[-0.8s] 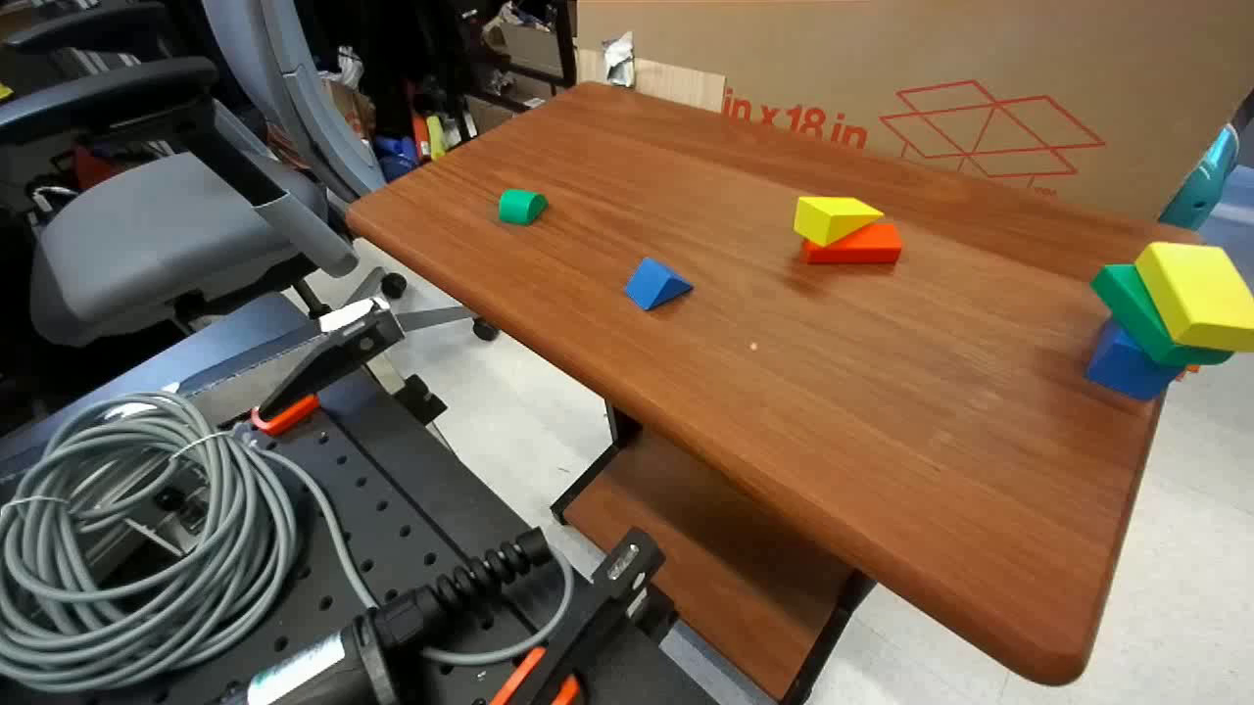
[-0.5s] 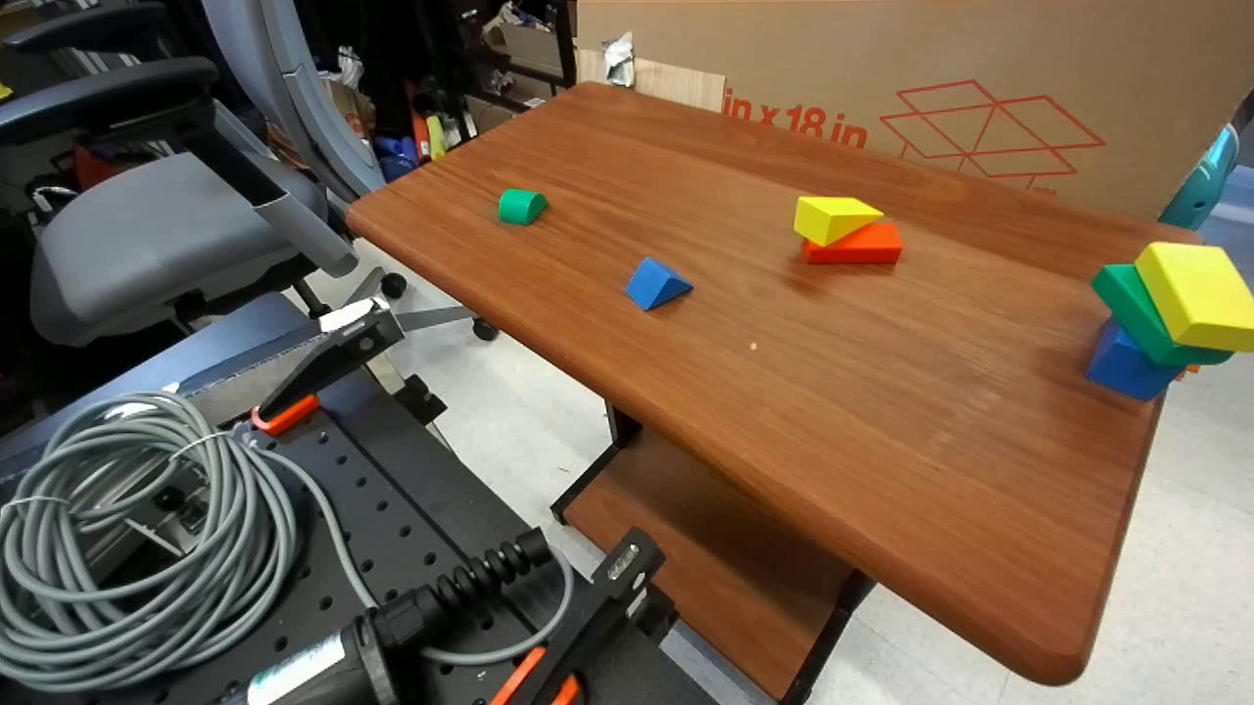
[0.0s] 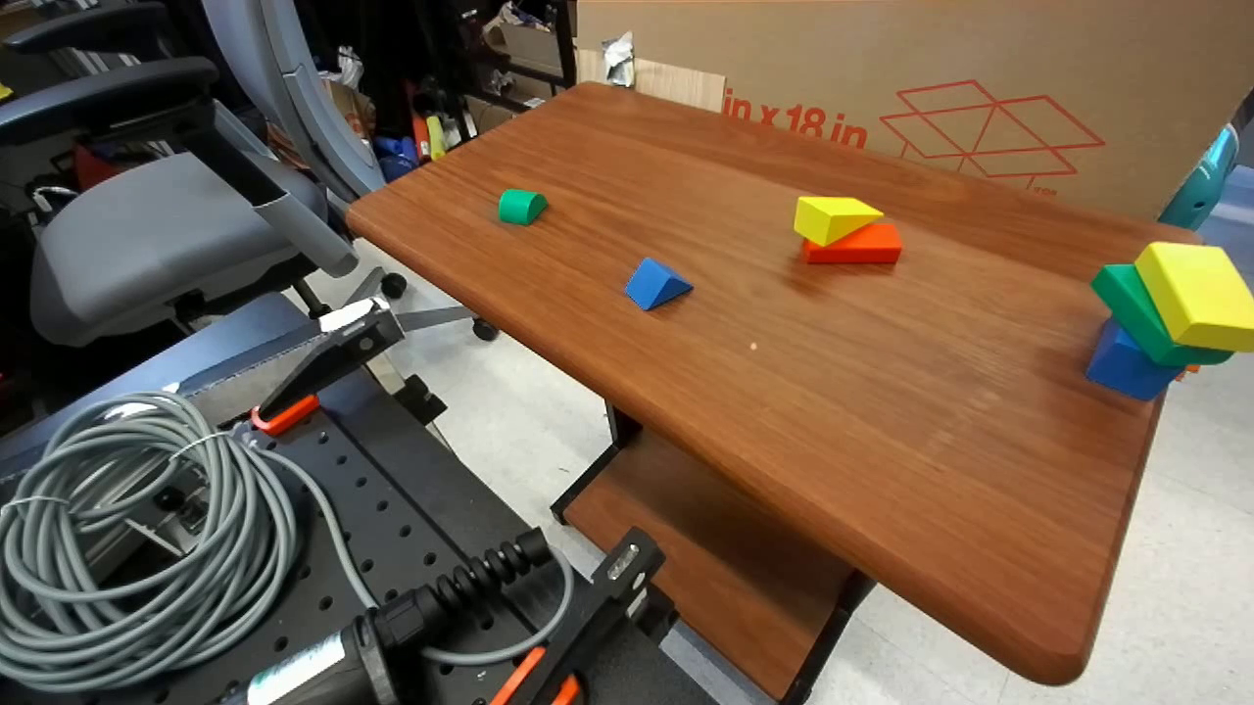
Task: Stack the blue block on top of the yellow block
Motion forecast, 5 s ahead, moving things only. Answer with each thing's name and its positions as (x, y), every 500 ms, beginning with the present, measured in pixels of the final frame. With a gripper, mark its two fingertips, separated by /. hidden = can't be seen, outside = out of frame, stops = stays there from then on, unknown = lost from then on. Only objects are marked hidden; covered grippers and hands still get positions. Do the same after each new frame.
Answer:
blue triangular block: (656, 284) (656, 284) (656, 284) (656, 284) (656, 284) (656, 284) (656, 284) (656, 284) (663, 264) (686, 187) (703, 131)
gripper: outside outside outside (774, 201)/(538, 173) (699, 255)/(564, 216) (725, 277)/(616, 234) (720, 293)/(627, 246) (711, 304)/(627, 259) (689, 290)/(654, 271) (682, 284)/(654, 263) (811, 82)/(770, 55)

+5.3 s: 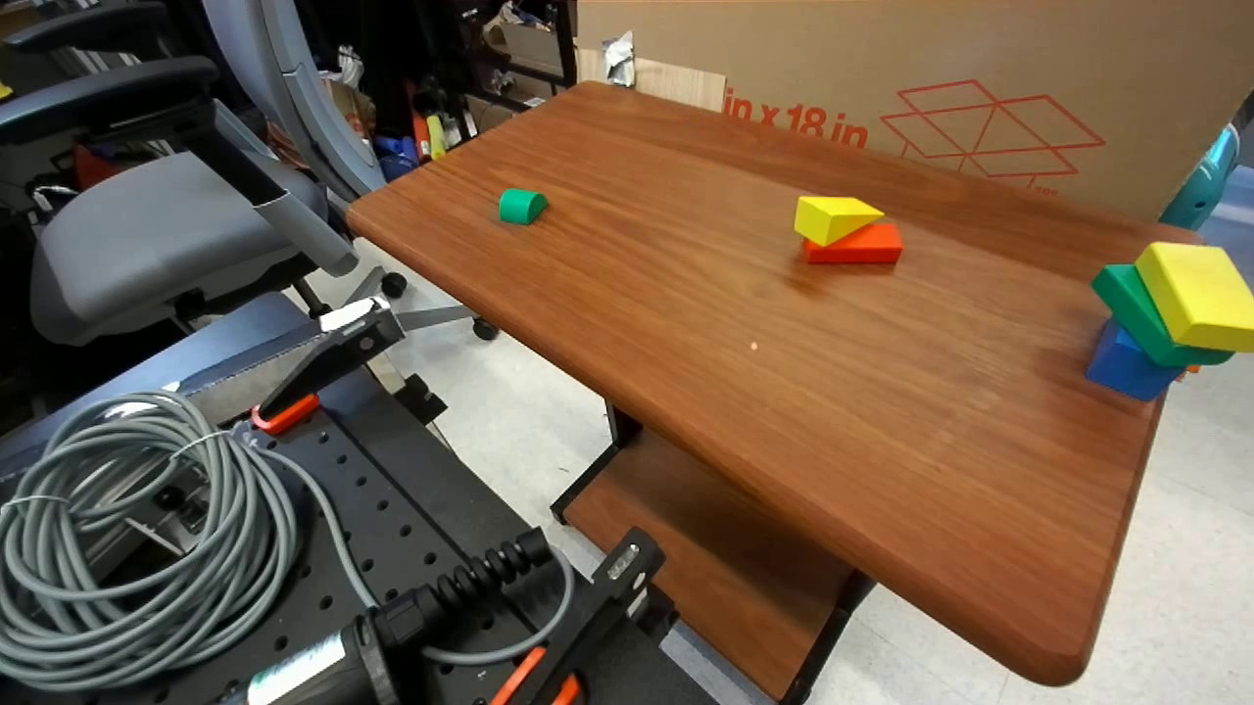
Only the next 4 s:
blue triangular block: hidden hidden hidden hidden (1229, 167) (1220, 230) (1219, 279) stops
gripper: outside outside outside outside outside outside/(1235, 247) outside/(1228, 285) outside/(1186, 186) outside/(1141, 116)

